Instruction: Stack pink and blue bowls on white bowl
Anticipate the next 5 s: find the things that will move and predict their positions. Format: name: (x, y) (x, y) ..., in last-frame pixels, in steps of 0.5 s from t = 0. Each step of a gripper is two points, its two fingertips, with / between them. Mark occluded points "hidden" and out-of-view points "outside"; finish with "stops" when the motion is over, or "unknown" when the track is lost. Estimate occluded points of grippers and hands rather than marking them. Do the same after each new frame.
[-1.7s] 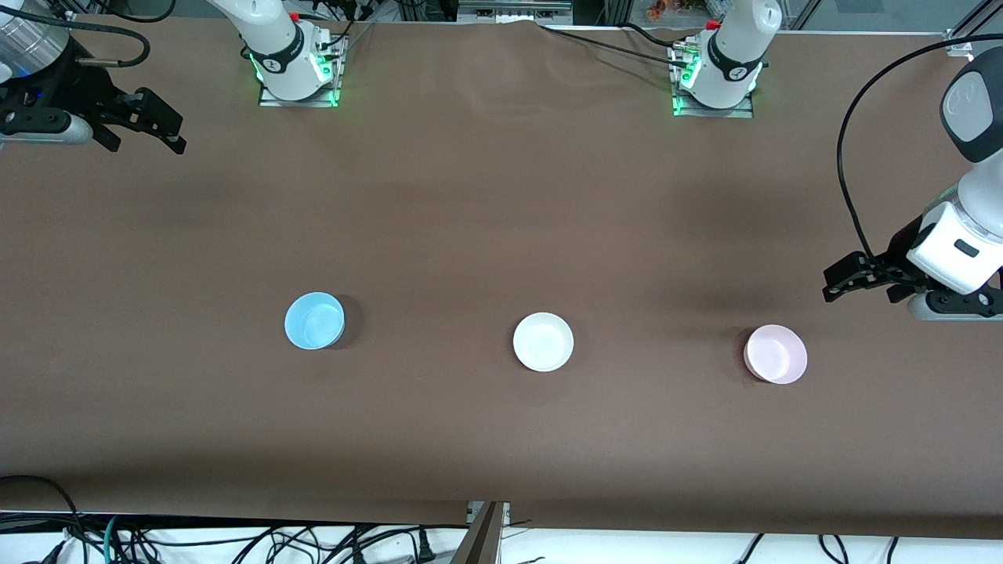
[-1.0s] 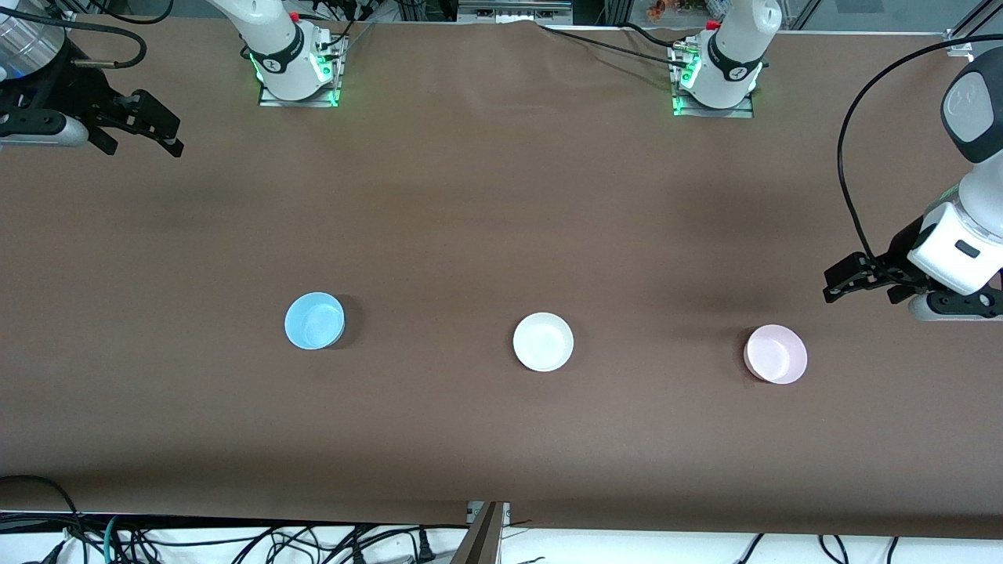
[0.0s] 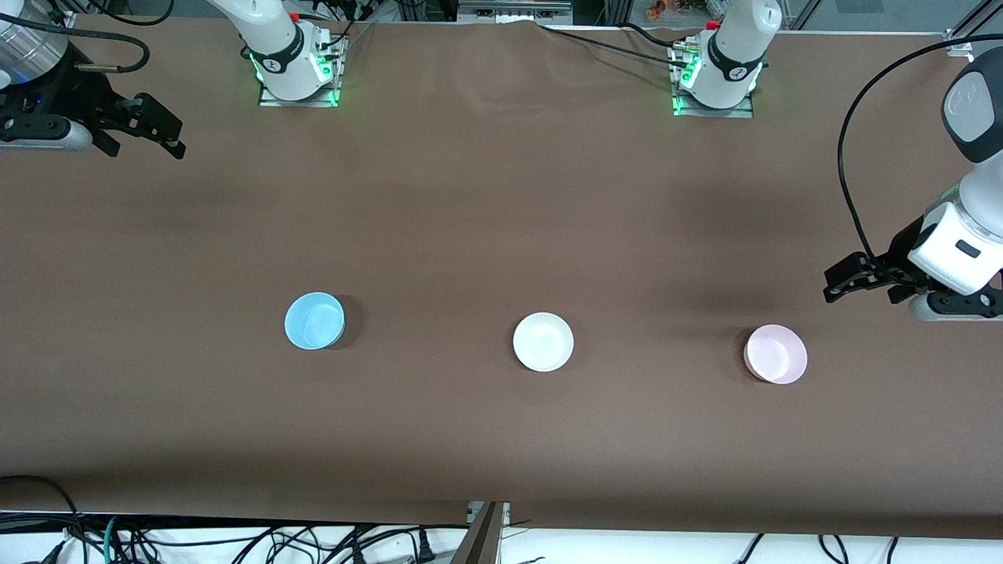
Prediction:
robot's left gripper: (828, 297)/(887, 297) (825, 297)/(884, 297) (822, 295)/(881, 296) (820, 302)/(877, 301) (824, 329)/(875, 327) (838, 330)/(887, 330) (837, 346)/(883, 347) (830, 348)/(876, 350) (829, 351)/(875, 353) stops

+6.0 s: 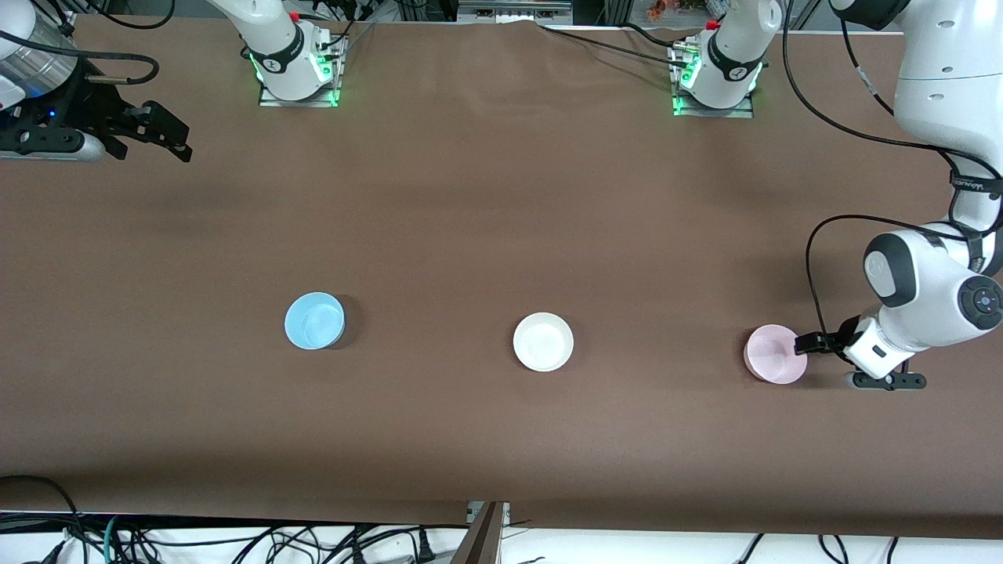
pink bowl: (776, 354) (776, 354) (776, 354) (776, 354) (776, 354) (776, 352) (775, 349) (770, 349) (758, 352) (746, 355) (697, 348)
robot's left gripper: (797, 351)/(839, 352) (779, 351)/(820, 352) (778, 351)/(819, 351) (783, 350)/(816, 351) (782, 349)/(811, 350) (788, 350)/(803, 351) (795, 352)/(797, 352) (795, 352)/(797, 352) (790, 357)/(792, 357) (772, 357)/(774, 357) (727, 350)/(728, 350)

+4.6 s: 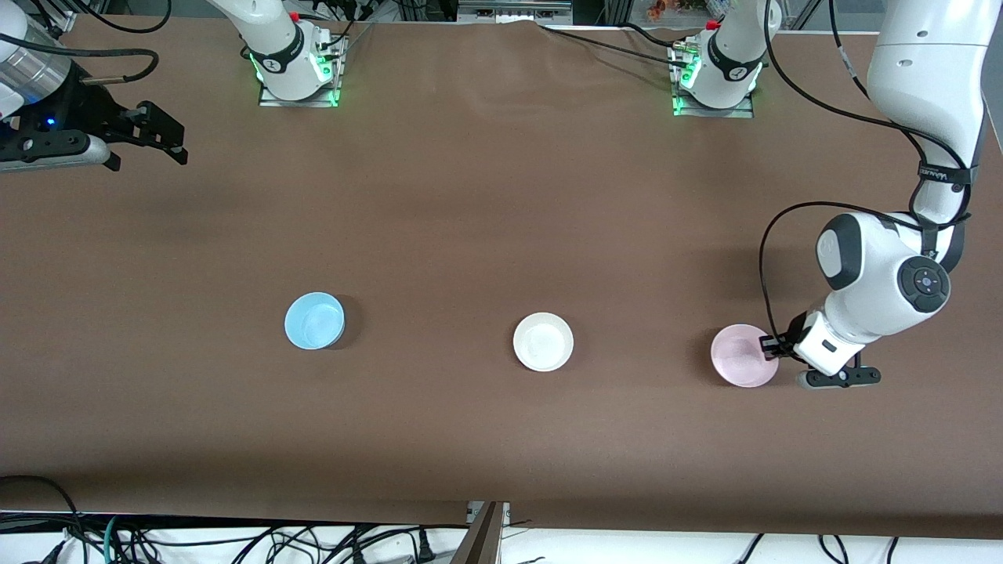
pink bowl: (744, 356) (689, 347) (634, 338) (587, 328) (555, 327) (547, 332) (545, 338) stops
robot's left gripper: (767, 356)/(769, 356) (719, 349)/(721, 348) (654, 332)/(656, 332) (608, 318)/(609, 317) (570, 315)/(572, 314) (564, 325)/(565, 324) (563, 330)/(564, 330) (561, 332)/(565, 329) (558, 337)/(568, 330) (560, 344)/(569, 338) (579, 343)/(589, 336)
robot's right gripper: (121, 165)/(182, 160) (118, 170)/(179, 163) (117, 171)/(178, 164) (117, 172)/(178, 165) (111, 175)/(173, 168) (111, 178)/(173, 171) (111, 178)/(174, 171) (112, 179)/(174, 171) (112, 179)/(174, 171) (118, 185)/(179, 178) (165, 228)/(218, 221)

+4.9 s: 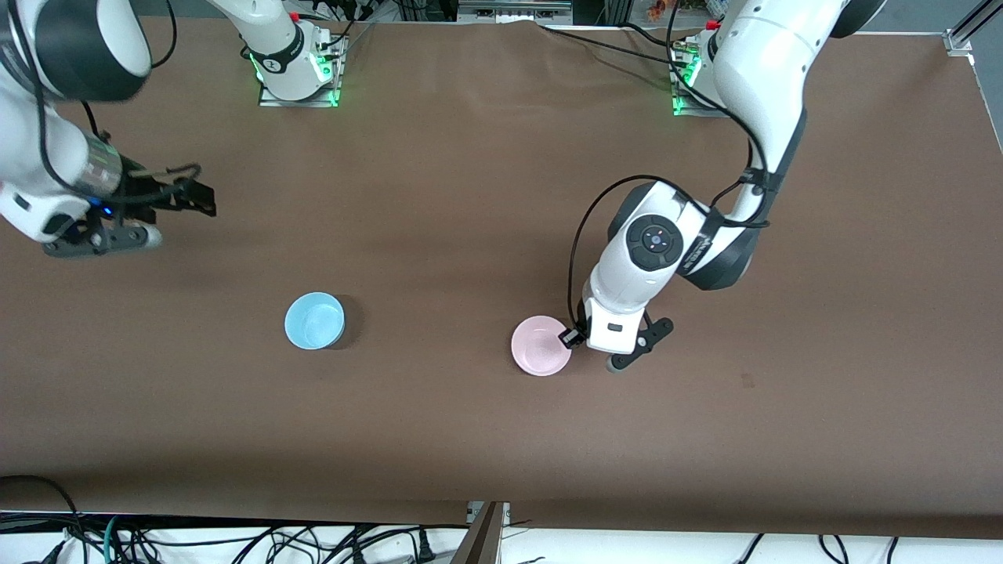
blue bowl: (315, 321) (315, 321) (315, 321) (315, 321) (321, 323) (331, 327) (347, 331) (457, 342) (492, 341) (527, 340) (541, 340)
robot's left gripper: (572, 342)/(582, 335) (606, 349)/(616, 342) (658, 350)/(670, 345) (698, 350)/(711, 346) (725, 352)/(739, 347) (745, 351)/(760, 348) (753, 349)/(768, 345) (766, 347)/(782, 344) (771, 345)/(791, 342) stops
robot's right gripper: (155, 216)/(210, 210) (196, 274)/(246, 267) (250, 312)/(290, 306) (270, 325)/(305, 320) (275, 330)/(295, 327) (283, 330)/(294, 328) (316, 331)/(317, 331) (429, 335)/(429, 336) (492, 338)/(492, 338) (518, 326)/(519, 327) (516, 326)/(516, 326)

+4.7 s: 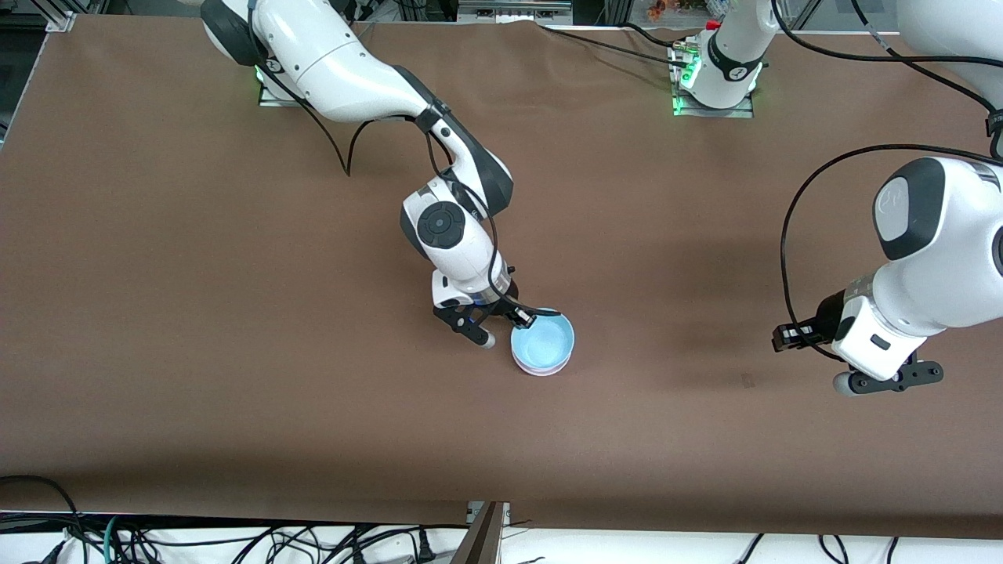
robot's left gripper: (775, 345)/(795, 342) (775, 345)/(795, 342) (774, 345)/(798, 342) (808, 332)/(833, 329) (832, 318)/(863, 314) (869, 317)/(901, 311) (852, 304)/(888, 300) (832, 292)/(871, 288) (830, 281)/(873, 276) (819, 281)/(876, 274) (814, 281)/(871, 275)
robot's right gripper: (518, 325)/(519, 325) (516, 326)/(516, 326) (510, 323)/(520, 330) (476, 325)/(509, 347) (332, 344)/(373, 367) (203, 256)/(253, 275) (130, 189)/(186, 201) (115, 192)/(172, 204) (83, 191)/(146, 202) (89, 193)/(153, 201) (93, 193)/(157, 200)

